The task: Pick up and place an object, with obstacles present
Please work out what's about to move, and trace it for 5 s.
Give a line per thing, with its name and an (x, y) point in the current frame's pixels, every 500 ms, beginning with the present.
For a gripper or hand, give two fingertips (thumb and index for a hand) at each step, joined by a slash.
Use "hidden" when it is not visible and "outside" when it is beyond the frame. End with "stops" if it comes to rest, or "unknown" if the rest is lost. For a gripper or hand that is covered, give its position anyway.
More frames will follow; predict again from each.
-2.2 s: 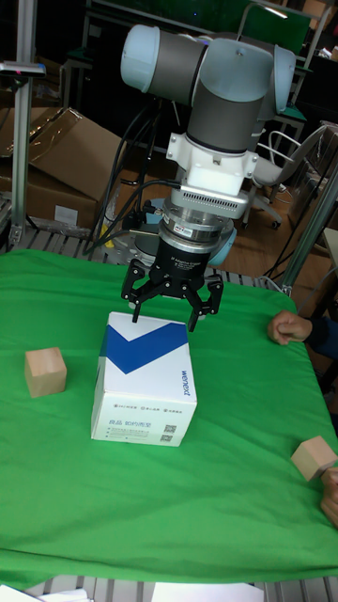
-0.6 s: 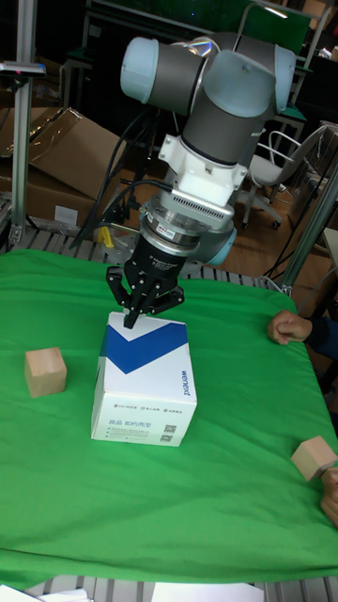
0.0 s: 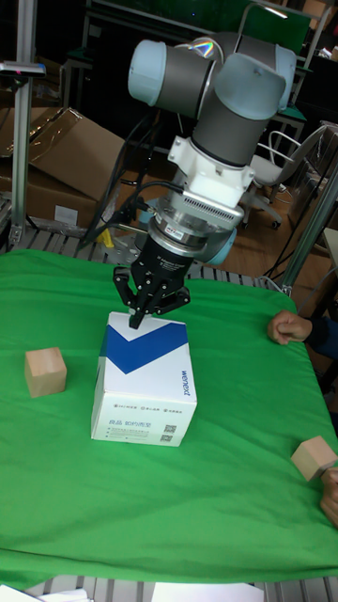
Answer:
black two-finger gripper: (132, 327)/(136, 328) (138, 329)/(142, 330) (148, 330)/(152, 331) (159, 330)/(164, 332) (167, 336)/(172, 337) (138, 332)/(142, 333) (107, 335)/(111, 336) (85, 342)/(90, 343) (81, 339)/(86, 339) (72, 342)/(94, 340) (58, 346)/(98, 341)
human hand on the left: (279, 328)/(284, 334) (279, 328)/(284, 334) (279, 328)/(284, 335) (278, 330)/(284, 336) (279, 333)/(285, 338) (280, 334)/(286, 338) (281, 335)/(286, 339) (281, 335)/(286, 339) (281, 335)/(286, 339) (280, 333)/(285, 338) (279, 332)/(285, 337)

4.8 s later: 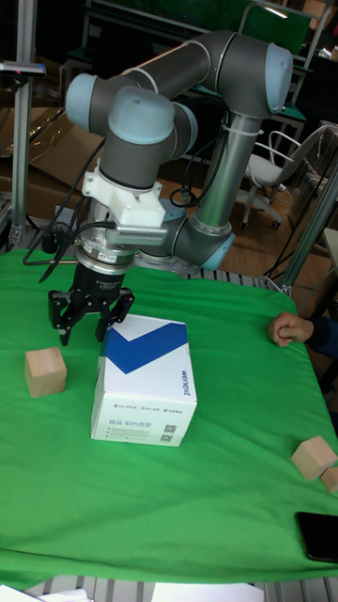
large wooden cube: (45, 372) (45, 372) (45, 372) (45, 372) (45, 372) (45, 372) (45, 372) (45, 372) (45, 372) (45, 367) (48, 353)
large wooden cube: (314, 458) (310, 445) (309, 426) (309, 399) (309, 394) stops
small wooden cube: (333, 479) hidden hidden (316, 413) stops
black two-finger gripper: (65, 345)/(100, 341) (47, 348)/(95, 342) (41, 348)/(92, 342) (35, 347)/(87, 342) (38, 348)/(88, 342) (38, 350)/(89, 344) (31, 358)/(83, 351) (21, 370)/(72, 361) (19, 378)/(69, 369) (24, 374)/(66, 369) (29, 359)/(68, 356)
human hand on the right: outside (322, 437)/(300, 435) (321, 435)/(304, 435) (319, 431)/(310, 433) stops

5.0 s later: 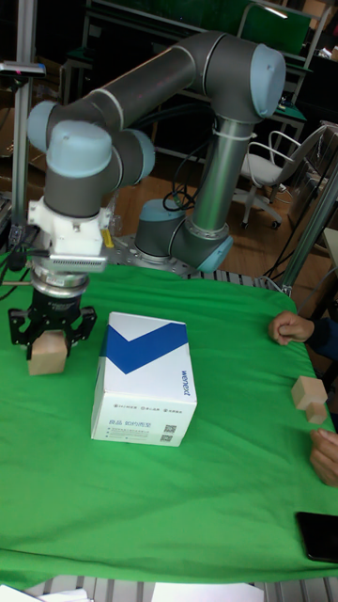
large wooden cube: (48, 353) (65, 321) (74, 301) (72, 301) (77, 306) (105, 288) (147, 279) (179, 286) (205, 302) (214, 325) (215, 344)
black two-finger gripper: (29, 359)/(68, 356) (48, 326)/(86, 325) (57, 305)/(96, 306) (57, 304)/(95, 305) (64, 310)/(101, 308) (91, 291)/(127, 291) (132, 280)/(168, 284) (162, 286)/(196, 293) (187, 300)/(223, 308) (196, 323)/(231, 332) (198, 343)/(232, 353)

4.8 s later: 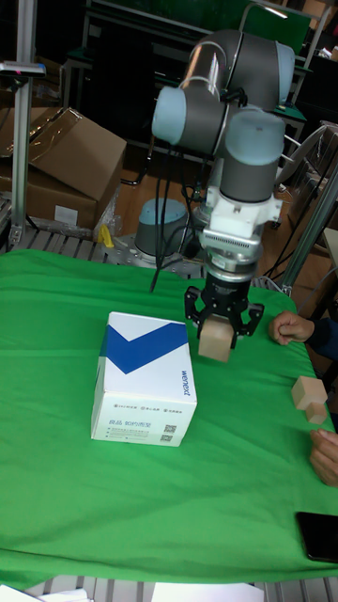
large wooden cube: (216, 340) (214, 352) (211, 359) (209, 359) (207, 361) (205, 367) (203, 374) (178, 372) (165, 371) stops
white and blue cardboard box: (144, 380) (144, 380) (143, 380) (142, 379) (142, 380) (141, 380) (141, 381) (122, 379) (111, 378) stops
black two-finger gripper: (199, 338)/(233, 348) (197, 350)/(230, 360) (194, 358)/(227, 370) (192, 357)/(224, 370) (191, 357)/(223, 369) (190, 358)/(221, 369) (189, 359)/(220, 368) (162, 344)/(196, 355) (148, 334)/(172, 342) (148, 310)/(159, 314) (141, 291)/(145, 293)

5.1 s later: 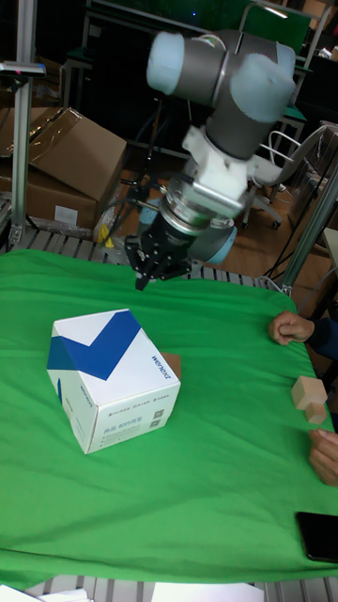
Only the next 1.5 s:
black two-finger gripper: (137, 288)/(142, 290) (124, 283)/(129, 285) (121, 283)/(126, 285) (118, 283)/(123, 285)

